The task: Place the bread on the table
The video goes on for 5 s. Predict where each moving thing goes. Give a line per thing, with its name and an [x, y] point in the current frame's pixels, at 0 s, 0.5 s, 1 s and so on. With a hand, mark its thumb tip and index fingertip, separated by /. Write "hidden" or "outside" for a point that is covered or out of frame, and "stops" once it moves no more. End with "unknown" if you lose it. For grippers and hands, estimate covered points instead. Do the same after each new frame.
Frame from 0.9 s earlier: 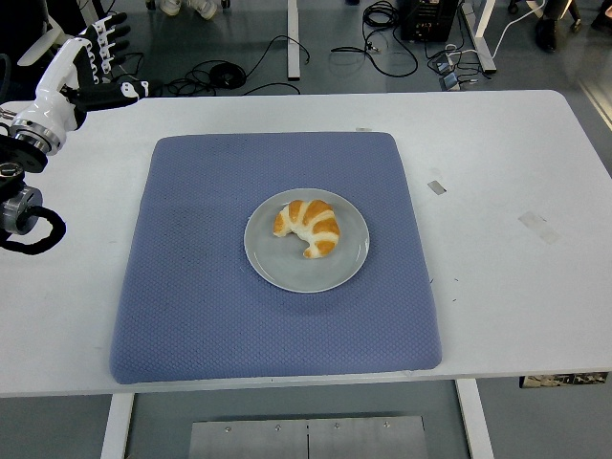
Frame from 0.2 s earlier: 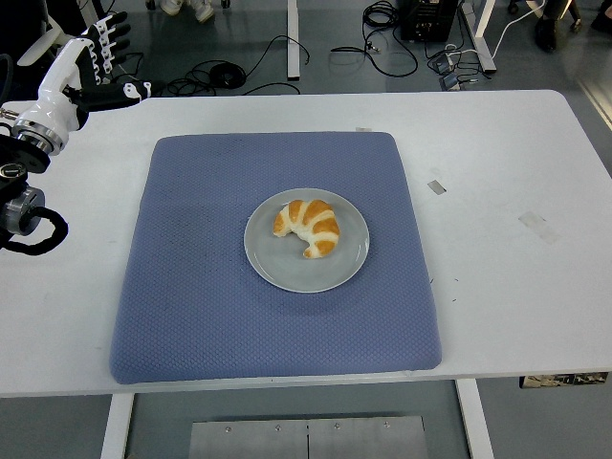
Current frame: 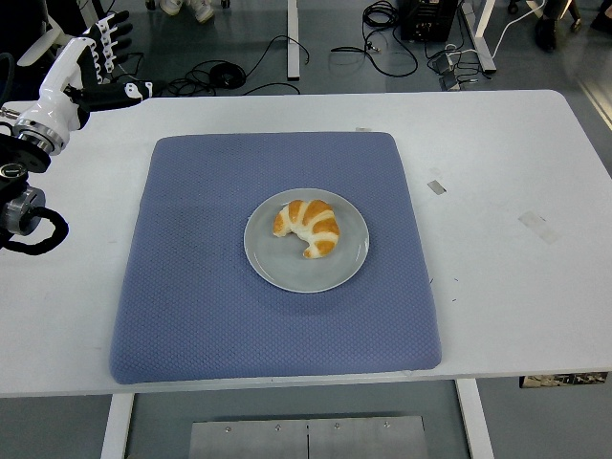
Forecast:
white and black robot hand: [166, 87]/[129, 13] [167, 85]/[129, 12] [167, 82]/[130, 11] [214, 96]/[195, 14] [258, 124]/[263, 34] [288, 172]/[309, 91] [302, 209]/[334, 136] [291, 234]/[329, 170] [298, 240]/[339, 181] [295, 245]/[335, 196] [296, 244]/[335, 199]

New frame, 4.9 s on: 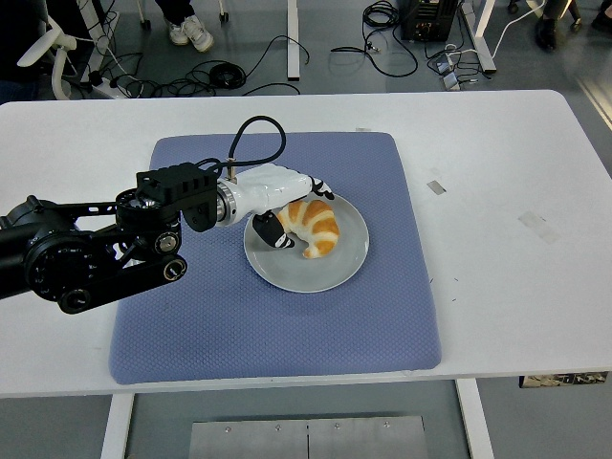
golden striped croissant bread: [309, 227] [309, 227] [309, 235] [289, 219] [246, 195] [200, 185] [188, 194] [193, 191] [193, 193] [185, 199] [186, 199]
white and black robot hand: [295, 244]/[335, 198] [301, 246]/[338, 205] [307, 251]/[338, 220] [288, 234]/[316, 206] [246, 209]/[273, 182] [201, 199]/[225, 172] [189, 208]/[212, 180] [183, 210]/[209, 174] [183, 190]/[208, 137] [182, 134]/[189, 65] [160, 94]/[150, 25]

